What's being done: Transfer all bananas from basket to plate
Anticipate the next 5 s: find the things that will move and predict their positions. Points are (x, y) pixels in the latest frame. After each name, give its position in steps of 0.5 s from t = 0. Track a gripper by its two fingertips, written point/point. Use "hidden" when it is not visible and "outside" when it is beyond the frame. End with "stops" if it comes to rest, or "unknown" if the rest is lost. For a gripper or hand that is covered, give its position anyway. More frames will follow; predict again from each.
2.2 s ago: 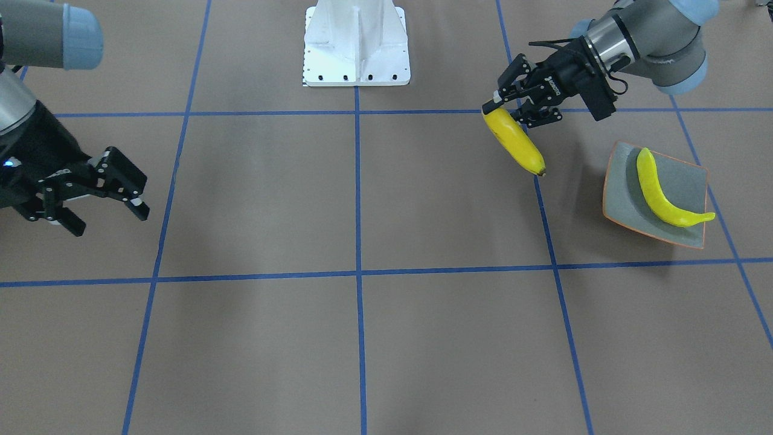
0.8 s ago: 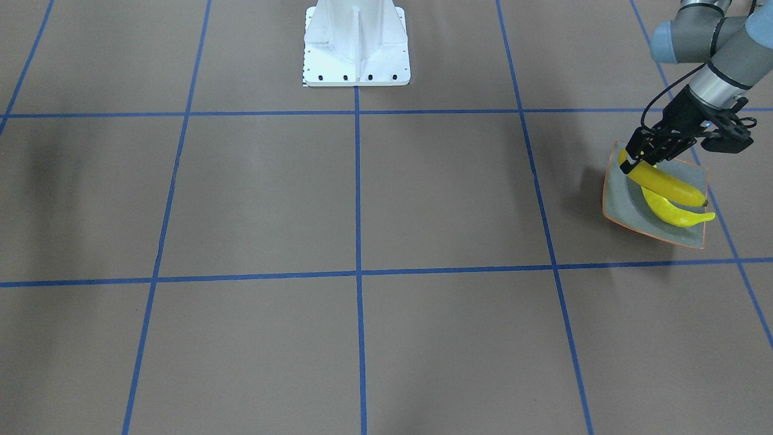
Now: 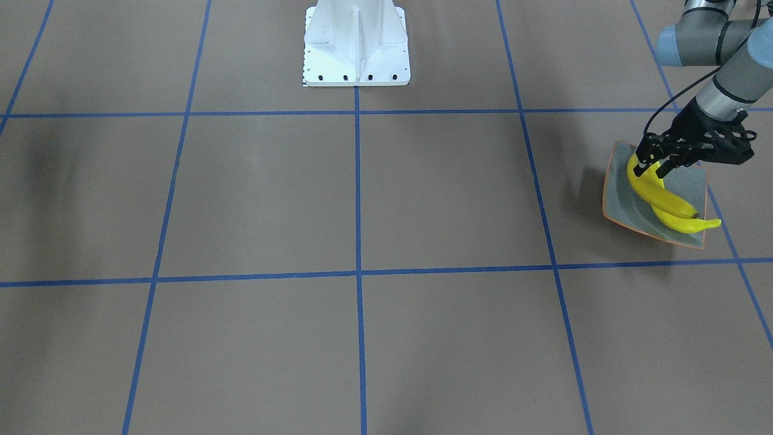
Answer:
robot's left gripper: (656, 177)/(637, 175) (669, 177)/(633, 171) (682, 164)/(646, 154) (688, 157)/(652, 145) stops

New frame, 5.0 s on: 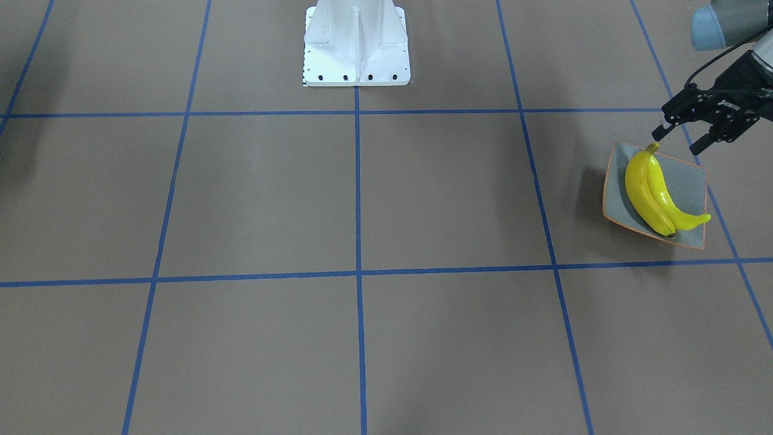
yellow banana: hidden hidden hidden hidden hidden hidden (261, 188) (345, 149) (393, 112) (400, 105) (406, 99)
robot's left gripper: (690, 153)/(655, 139) (690, 153)/(654, 140) (690, 153)/(654, 140) (685, 154)/(649, 139) (656, 157)/(623, 133) (579, 151)/(548, 118) (498, 139)/(466, 102) (473, 142)/(440, 104) (441, 141)/(408, 103) (432, 136)/(398, 98) (422, 126)/(390, 87)
robot's right gripper: outside outside outside outside outside (162, 193)/(135, 207) (282, 164)/(260, 180) (351, 130)/(332, 148) (396, 98)/(378, 117) (405, 83)/(387, 103) (411, 77)/(393, 99)

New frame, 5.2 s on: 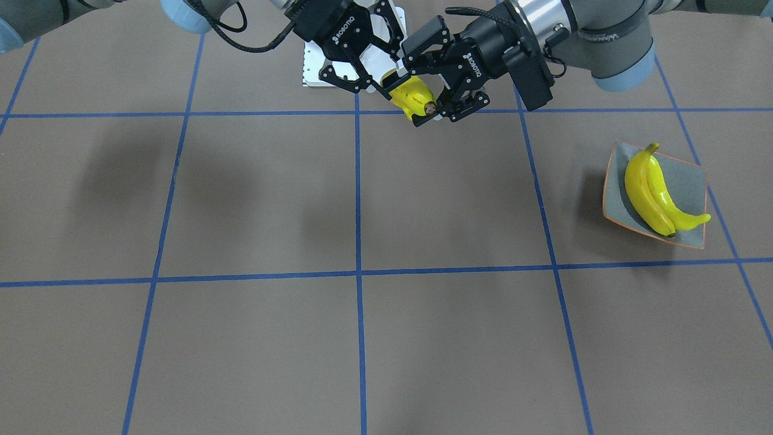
yellow banana: (409, 95) (409, 94) (410, 92) (424, 100) (443, 108) (500, 122) (556, 136) (604, 155) (629, 163) (637, 159) (646, 156)
robot's left gripper: (416, 121)/(386, 84) (401, 112)/(388, 96) (401, 109)/(388, 93) (408, 115)/(395, 100) (432, 128)/(420, 116) (499, 144)/(487, 136) (559, 157)/(549, 153) (608, 174)/(598, 175) (657, 192)/(644, 197) (683, 191)/(667, 197) (674, 181)/(658, 188)
robot's right gripper: (412, 77)/(394, 99) (412, 77)/(394, 98) (414, 71)/(391, 97) (411, 51)/(370, 97) (369, 77)/(325, 120) (299, 138)/(247, 172) (190, 205)/(128, 231) (74, 221)/(5, 248) outside outside outside

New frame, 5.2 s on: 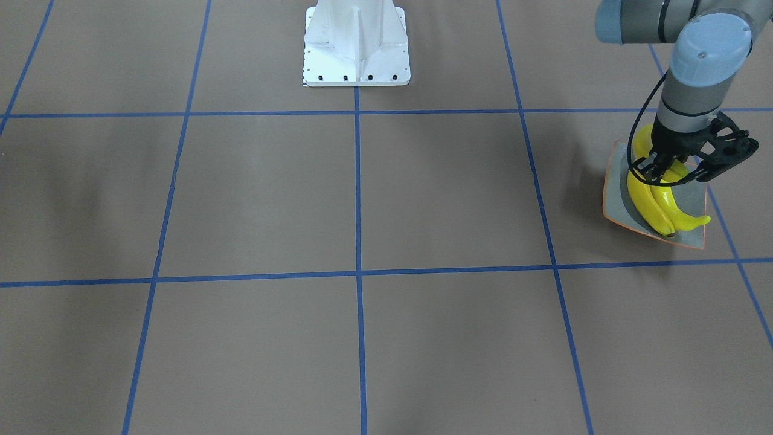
yellow banana: (650, 155) (645, 168) (640, 182) (636, 195) stops
robot's left gripper: (671, 173)/(655, 183) (660, 189)/(644, 199) (657, 200)/(641, 210) (665, 200)/(644, 213) (686, 196)/(645, 219) (676, 184)/(627, 204) (644, 161)/(594, 175) (638, 153)/(587, 166) stops

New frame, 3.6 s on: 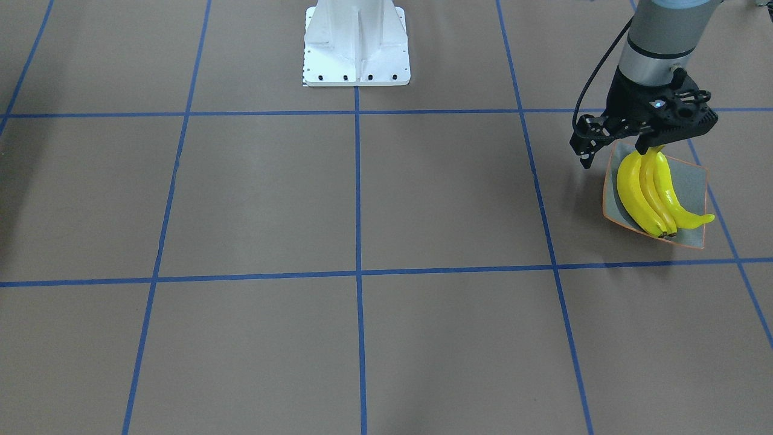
robot's left gripper: (638, 153)/(587, 165) (638, 152)/(587, 164) (637, 152)/(586, 164) (637, 153)/(586, 165) (637, 153)/(586, 165) (637, 153)/(586, 165) (637, 152)/(586, 164) (636, 152)/(585, 164) (633, 152)/(582, 163) (621, 155)/(569, 163) (598, 164)/(547, 165)
robot's right gripper: outside outside outside outside outside outside outside outside outside outside (17, 223)/outside

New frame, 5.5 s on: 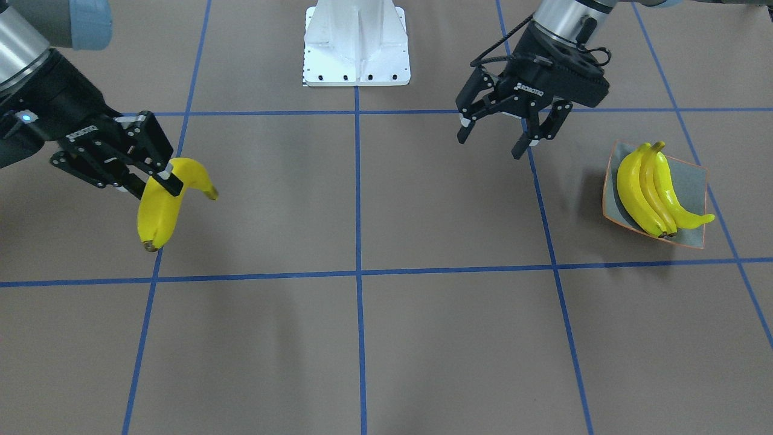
yellow banana: (165, 197) (228, 172) (290, 146) (328, 126) (343, 111) (358, 97) (358, 93) (359, 89) (360, 86) (367, 88) (402, 99)
robot's left gripper: (516, 157)/(465, 142) (448, 140)/(404, 106) (386, 108)/(347, 63) (365, 101)/(328, 53) (362, 101)/(326, 53) (356, 99)/(325, 57) (346, 92)/(328, 69) (347, 92)/(329, 69) (348, 93)/(331, 71) (349, 93)/(332, 70) (373, 102)/(356, 82)
robot's right gripper: (178, 193)/(153, 201) (253, 167)/(229, 178) (310, 136)/(286, 150) (344, 108)/(321, 124) (360, 94)/(338, 110) (369, 82)/(347, 99) (370, 71)/(348, 89) (372, 61)/(331, 95) (360, 62)/(311, 102) (327, 90)/(273, 127) (237, 195)/(178, 219)

